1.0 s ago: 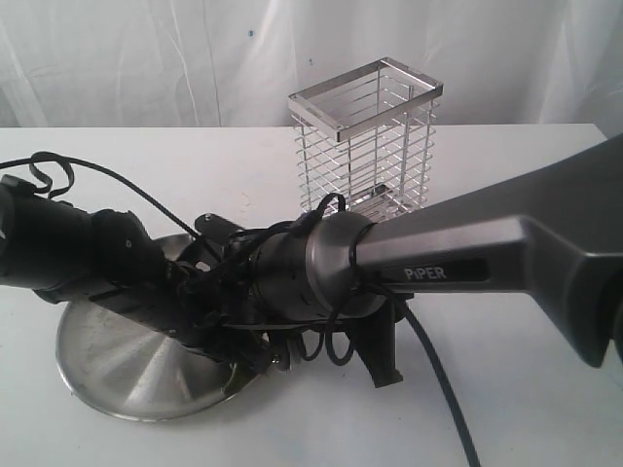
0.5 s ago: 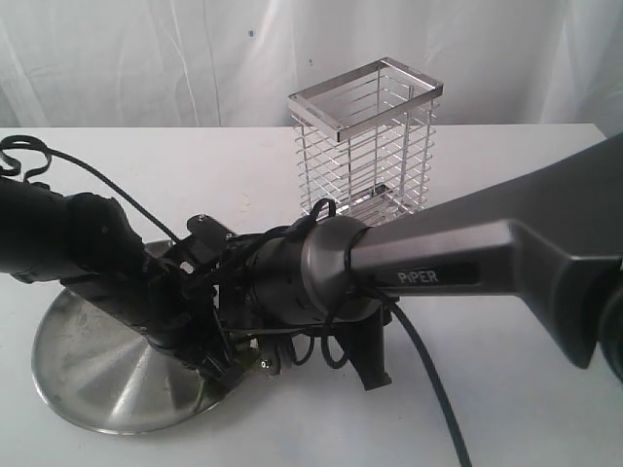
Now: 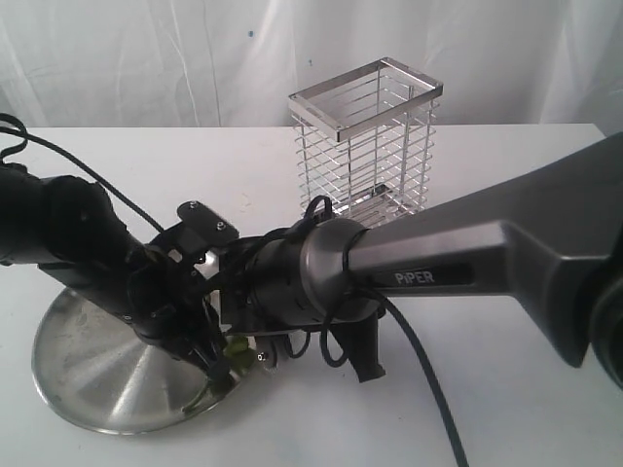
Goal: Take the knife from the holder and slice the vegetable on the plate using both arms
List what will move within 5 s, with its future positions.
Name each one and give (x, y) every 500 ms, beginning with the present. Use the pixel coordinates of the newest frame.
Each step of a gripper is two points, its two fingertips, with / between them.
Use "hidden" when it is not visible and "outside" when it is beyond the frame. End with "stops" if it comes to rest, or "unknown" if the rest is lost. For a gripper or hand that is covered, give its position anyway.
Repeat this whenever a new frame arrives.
black knife: hidden (280, 307) (233, 293) (215, 306) (216, 318) stops
robot's left gripper: (205, 335)/(220, 347) (157, 279)/(198, 299) (148, 261)/(191, 280) (138, 266)/(180, 287) (145, 239)/(157, 243) (84, 300)/(88, 301) (67, 305)/(71, 306) (67, 305)/(71, 306) (67, 305)/(71, 306) (40, 310)/(44, 312) outside
robot's right gripper: (379, 301)/(374, 284) (383, 281)/(377, 264) (323, 272)/(319, 256) (297, 306)/(294, 279) (268, 289)/(279, 270) (214, 250)/(214, 250) (278, 241)/(278, 241) (572, 321)/(572, 321) (596, 359)/(596, 359) stops

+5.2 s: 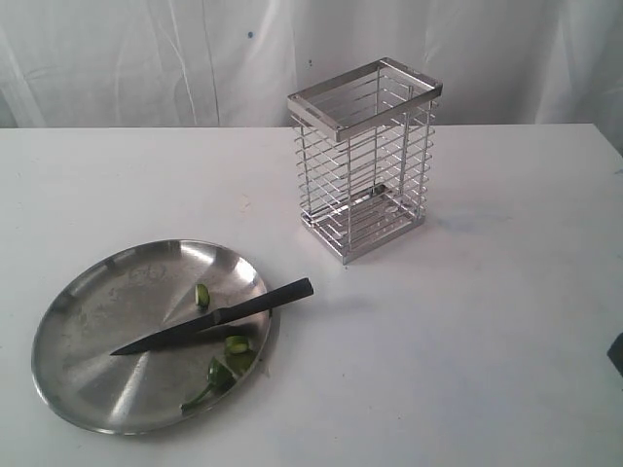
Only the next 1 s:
robot's right gripper: (617, 348)/(618, 348) outside outside

